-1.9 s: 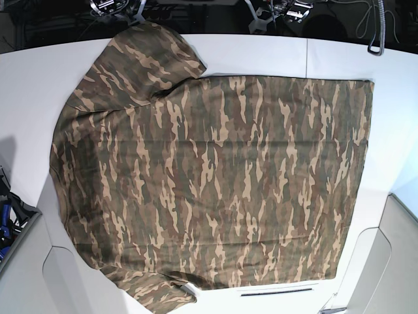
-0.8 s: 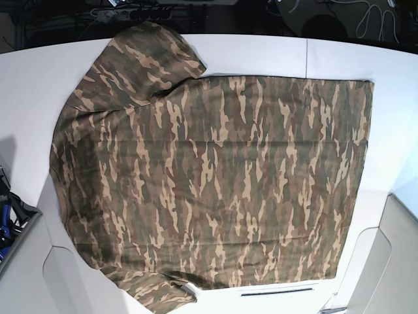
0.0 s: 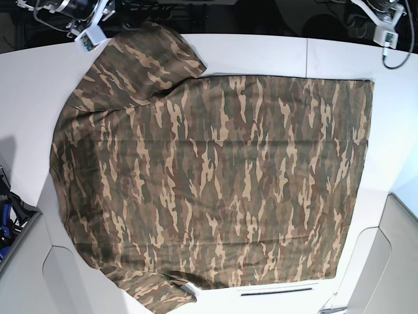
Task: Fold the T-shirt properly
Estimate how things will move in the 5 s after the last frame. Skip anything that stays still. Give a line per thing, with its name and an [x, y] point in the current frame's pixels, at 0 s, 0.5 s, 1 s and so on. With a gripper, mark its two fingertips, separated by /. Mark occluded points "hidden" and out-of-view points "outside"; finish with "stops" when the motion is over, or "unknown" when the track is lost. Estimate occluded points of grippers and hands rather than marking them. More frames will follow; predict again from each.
camouflage T-shirt: [199, 172] [199, 172] [199, 172] [199, 172] [199, 172] [199, 173] [199, 176] [202, 202] [204, 224] stops
robot's left gripper: [352, 29]/[341, 26] [388, 64]/[366, 58] [408, 90]/[386, 88] [388, 97]/[369, 97] [364, 98]/[346, 95] [347, 90]/[342, 89] [356, 108]/[355, 108] [372, 156]/[370, 155] [364, 192]/[362, 192] [365, 200]/[353, 200] [386, 184]/[371, 190]
robot's right gripper: [136, 21]/[136, 21] [89, 60]/[68, 65] [90, 66]/[72, 68] [135, 68]/[117, 69] [141, 67]/[124, 69] [141, 67]/[125, 69] [123, 77]/[123, 77] [104, 154]/[104, 154] [104, 215]/[104, 215] [117, 221]/[99, 216] [68, 195]/[56, 185]

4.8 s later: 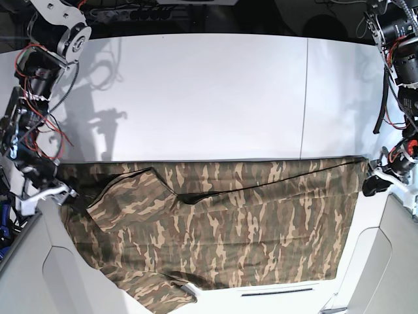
camouflage T-shirt: [204, 225] [204, 225] [204, 225] [204, 224] [202, 208] [197, 175] [194, 148] [195, 143] [196, 139] stops
robot's left gripper: [374, 194]/[363, 197] [378, 169]/[362, 177] [355, 170]/[340, 179] [337, 181]/[335, 182] [344, 172]/[342, 172] [353, 133]/[351, 132] [346, 97]/[343, 96] [354, 91]/[351, 90] [384, 108]/[374, 106] [401, 133]/[380, 131] [394, 176]/[376, 177]
robot's right gripper: [85, 212]/[70, 203] [53, 186]/[41, 174] [75, 187]/[62, 177] [84, 181]/[83, 180] [72, 166]/[71, 166] [60, 117]/[59, 116] [55, 86]/[54, 86] [53, 81]/[50, 80] [22, 102]/[10, 97] outside [41, 201]/[28, 194]

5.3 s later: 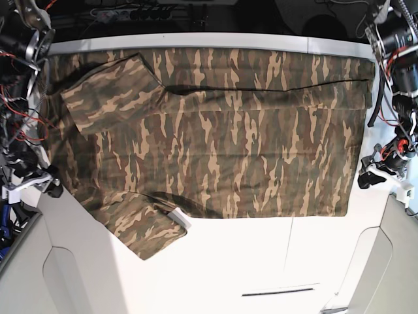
camouflage T-shirt: [196, 138] [197, 137] [199, 137] [199, 134] [197, 111] [189, 103] [186, 100] [186, 100] [186, 99] [187, 99] [189, 85]
robot's left gripper: [376, 184]/[359, 189] [354, 192]/[340, 199] [329, 194]/[328, 195] [336, 196]/[335, 196] [350, 165]/[350, 165] [337, 124]/[336, 123] [330, 123]/[329, 123] [329, 125]/[329, 124] [330, 124]/[329, 124] [335, 131]/[335, 130] [347, 109]/[346, 108]
robot's right gripper: [58, 197]/[45, 189] [87, 198]/[74, 191] [90, 193]/[89, 192] [92, 201]/[91, 201] [70, 171]/[69, 171] [55, 141]/[54, 140] [51, 146]/[38, 142] [78, 178]/[62, 174] [124, 174]/[112, 172] [102, 185]/[102, 185] [60, 125]/[59, 125]

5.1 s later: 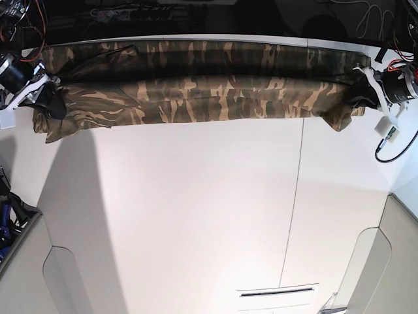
camouflage T-shirt: [189, 83] [191, 83] [191, 83] [191, 83] [191, 83] [191, 83] [190, 85] [199, 103] [211, 114] [195, 110] [191, 107]
robot's left gripper: [345, 103]/[344, 102] [351, 105]/[338, 96] [381, 113]/[364, 106] [380, 98]/[363, 95] [380, 91]/[363, 90] [363, 87]/[346, 86] [342, 86]/[340, 86] [352, 136]/[350, 136] [368, 175]/[366, 174] [273, 145]/[271, 143] [227, 129]/[211, 114]
robot's right gripper: [61, 119]/[60, 119] [64, 110]/[46, 110] [19, 136]/[19, 136] [78, 101]/[78, 101] [82, 97]/[82, 97] [84, 97]/[84, 97] [85, 99]/[85, 99] [50, 127]/[44, 124] [41, 127]/[35, 123] [45, 118]/[38, 115] [61, 89]/[51, 85]

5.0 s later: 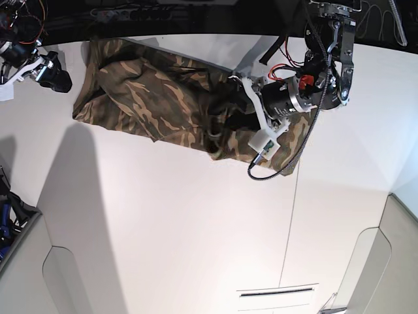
camouflage T-shirt: [191, 107] [193, 107] [193, 107] [193, 107] [193, 107] [194, 108] [167, 111] [110, 120] [111, 131] [149, 124] [149, 128]
robot's left gripper: [225, 127]/[209, 112] [208, 109]/[193, 92] [210, 104]/[195, 88] [210, 104]/[195, 88] [210, 105]/[195, 88] [208, 105]/[193, 89] [201, 114]/[186, 95] [205, 114]/[190, 94] [208, 97]/[192, 78] [208, 95]/[193, 77] [205, 91]/[193, 76]
robot's right gripper: [64, 89]/[53, 85] [110, 83]/[98, 80] [100, 88]/[88, 83] [91, 87]/[79, 82] [120, 87]/[107, 83] [122, 88]/[117, 86] [95, 102]/[94, 102] [19, 138]/[18, 138] [57, 168]/[56, 168] [194, 114]/[175, 129] [216, 107]/[196, 126]

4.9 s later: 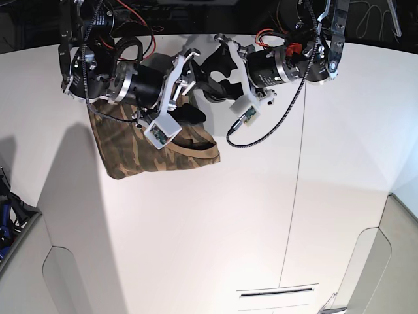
camouflage T-shirt: [148, 128] [151, 126] [156, 126] [166, 128] [191, 131] [202, 132] stops
robot's left gripper: [207, 93]/[192, 75] [178, 76]/[176, 72] [156, 73]/[153, 69] [198, 112]/[195, 110] [225, 152]/[222, 149] [228, 159]/[225, 157] [251, 151]/[247, 148] [234, 137]/[231, 135] [241, 141]/[238, 139] [271, 140]/[267, 137] [302, 96]/[299, 94]
robot's right gripper: [221, 99]/[202, 118] [129, 170]/[129, 170] [127, 196]/[127, 196] [132, 166]/[132, 166] [150, 126]/[149, 126] [175, 119]/[175, 119] [141, 145]/[140, 145] [197, 154]/[197, 154] [201, 153]/[201, 153] [190, 161]/[190, 161] [127, 120]/[127, 120]

